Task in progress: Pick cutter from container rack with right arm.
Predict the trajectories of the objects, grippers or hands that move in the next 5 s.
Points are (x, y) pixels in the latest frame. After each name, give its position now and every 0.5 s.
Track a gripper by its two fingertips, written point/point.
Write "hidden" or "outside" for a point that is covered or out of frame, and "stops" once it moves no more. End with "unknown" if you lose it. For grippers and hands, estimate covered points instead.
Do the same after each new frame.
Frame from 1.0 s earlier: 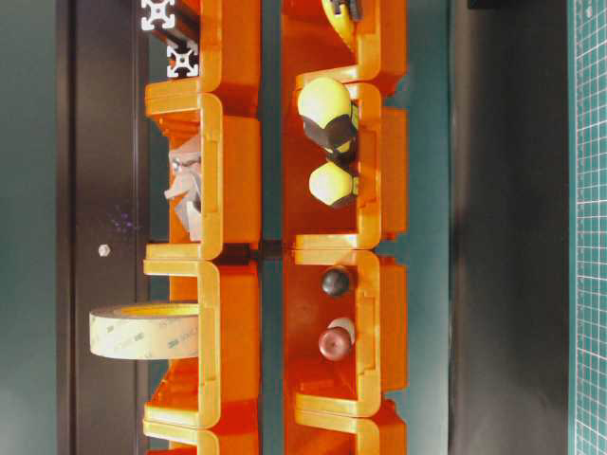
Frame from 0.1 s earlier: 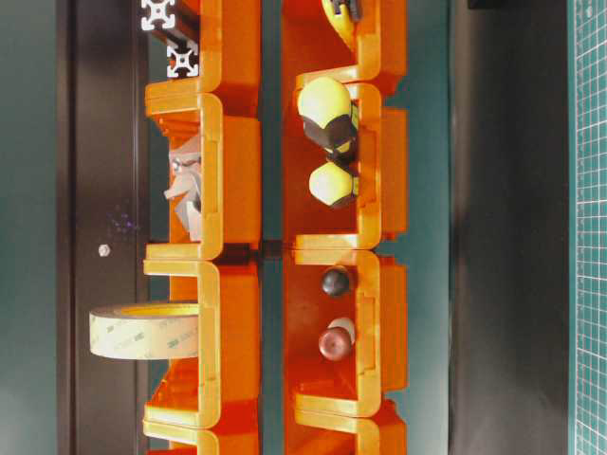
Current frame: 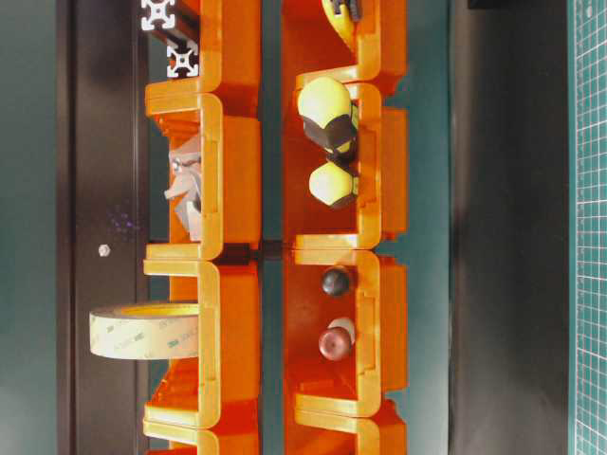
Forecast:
yellow utility knife: (344, 16) (344, 16) (344, 16) (344, 16) (344, 16) (344, 16) (338, 19) (303, 20) (222, 9) (215, 25) (350, 109)
black robot gripper: outside outside outside outside outside (303, 13)/(377, 0) (312, 14)/(365, 1) (294, 14)/(343, 0) outside outside (349, 152)/(417, 95)

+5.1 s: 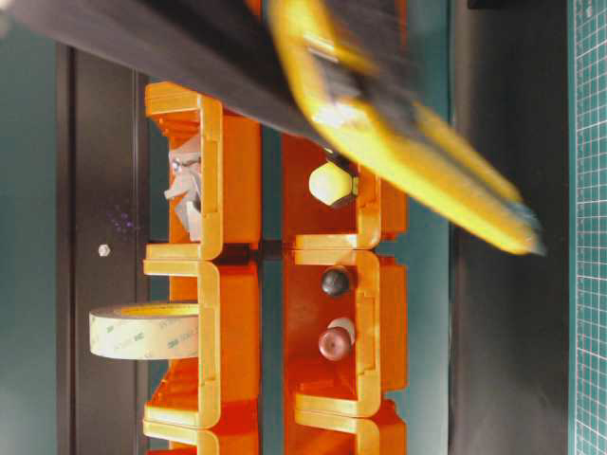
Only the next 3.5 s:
yellow utility knife: (391, 133) (541, 251) (568, 258) (593, 223) (601, 199) hidden hidden hidden
black robot gripper: (349, 152)/(417, 95) (487, 264)/(559, 224) (538, 278)/(598, 246) (589, 267)/(605, 228) (605, 248)/(605, 205) (583, 219)/(605, 173) (523, 175)/(605, 134) (337, 48)/(422, 24)

